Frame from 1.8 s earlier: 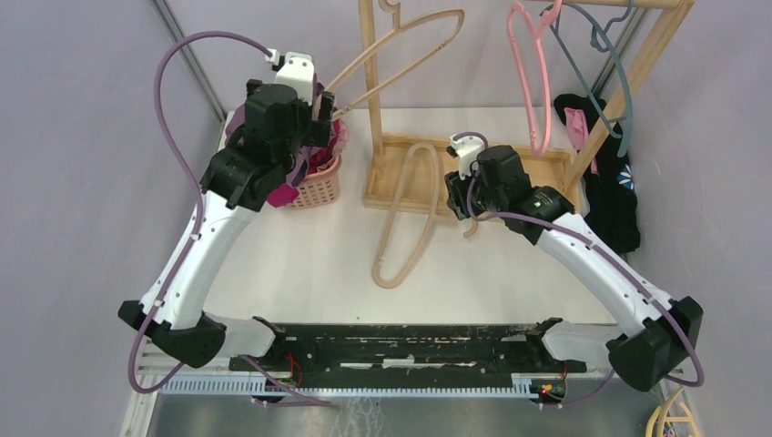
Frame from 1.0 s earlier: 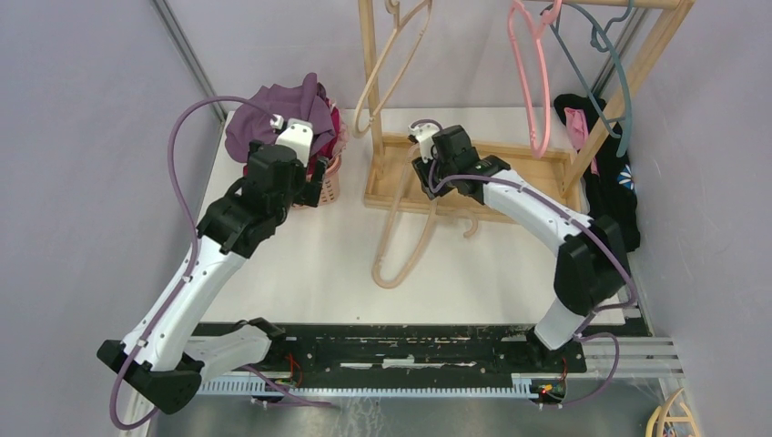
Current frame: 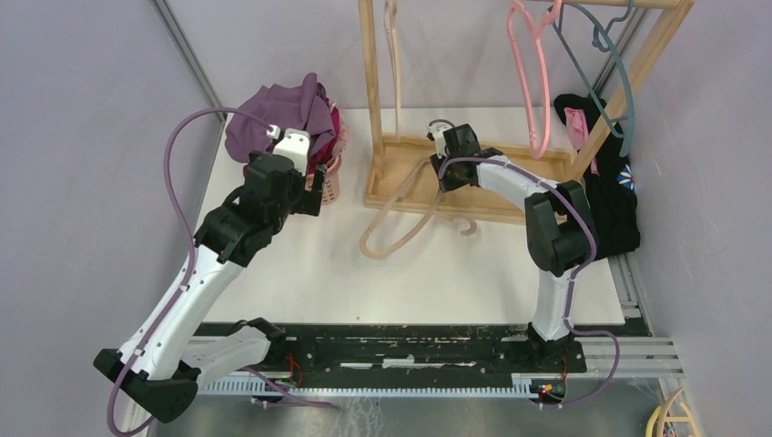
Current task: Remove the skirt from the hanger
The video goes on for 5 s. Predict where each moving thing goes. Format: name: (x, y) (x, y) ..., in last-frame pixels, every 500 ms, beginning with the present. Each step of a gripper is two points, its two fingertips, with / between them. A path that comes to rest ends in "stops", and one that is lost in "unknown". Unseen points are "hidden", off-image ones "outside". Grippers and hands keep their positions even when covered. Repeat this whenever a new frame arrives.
robot's left gripper: (274, 181)/(314, 189) (286, 184)/(324, 194) (296, 183)/(333, 194) (298, 184)/(335, 195) (300, 185)/(336, 195) (301, 184)/(338, 195) (301, 185)/(338, 196) (299, 189)/(335, 199) stops
robot's right gripper: (444, 188)/(451, 185) (460, 204)/(467, 201) (460, 204)/(470, 197) (454, 217)/(461, 206) (452, 230)/(458, 217) (453, 222)/(456, 215) (454, 219)/(454, 219) (442, 225)/(446, 213) (442, 230)/(445, 222) (438, 230)/(439, 227) (432, 237)/(434, 234)

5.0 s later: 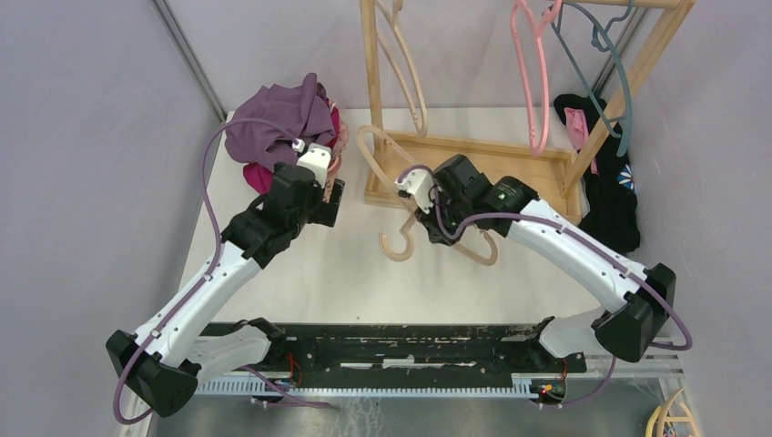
beige hanger: (399, 52) (401, 52) (397, 52) (396, 52) (394, 50) (392, 41) (392, 30) (390, 26) (388, 22) (394, 19) (397, 13)
beige hanger: (425, 202) (464, 233) (451, 174) (448, 127) (449, 74) (434, 32) (429, 20) (430, 14) (434, 11) (437, 10) (450, 7)
wooden clothes rack: (508, 106) (508, 106) (508, 106) (508, 106) (508, 106) (508, 105) (508, 100) (508, 97) (508, 96) (507, 95) (507, 90)
pink hanger: (533, 69) (533, 69) (533, 69) (533, 69) (533, 69) (533, 64) (532, 53) (532, 50) (536, 48) (540, 48) (553, 41)
teal hanger: (596, 68) (596, 68) (596, 68) (596, 68) (596, 68) (597, 64) (595, 56) (595, 56) (594, 56) (584, 54) (593, 48)
robot's left gripper: (294, 191)/(331, 202) (301, 187)/(337, 198) (312, 183)/(348, 195) (311, 180)/(348, 192) (302, 175)/(340, 187) (295, 178)/(333, 189) stops
robot's right gripper: (433, 239)/(434, 235) (463, 268)/(466, 266) (448, 215)/(450, 213) (440, 172)/(442, 170) (429, 108)/(432, 108) (411, 64)/(413, 64) (403, 31)/(405, 33) (405, 27)/(407, 29) (411, 2)/(411, 4) (422, 2)/(421, 6) outside

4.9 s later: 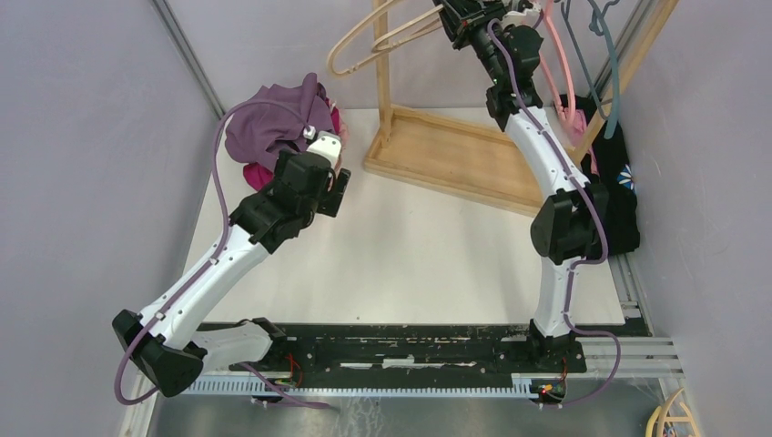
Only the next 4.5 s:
beige hanger: (449, 7) (460, 3) (477, 21) (487, 28) (491, 27) (496, 29) (502, 30) (491, 29) (494, 27) (497, 29)
robot's left gripper: (291, 181)/(329, 192) (289, 179)/(327, 190) (289, 181)/(328, 193) (286, 188)/(324, 199) (284, 193)/(322, 204) (285, 192)/(323, 203) (285, 191)/(323, 203) (292, 190)/(329, 202) (301, 170)/(339, 180) (289, 159)/(329, 162)
robot's right gripper: outside outside outside (462, 3)/(458, 30) (462, 31)/(474, 55) (470, 25)/(494, 42) (482, 66)/(514, 75) (491, 63)/(529, 65) (455, 127)/(487, 110) (417, 164)/(445, 140)

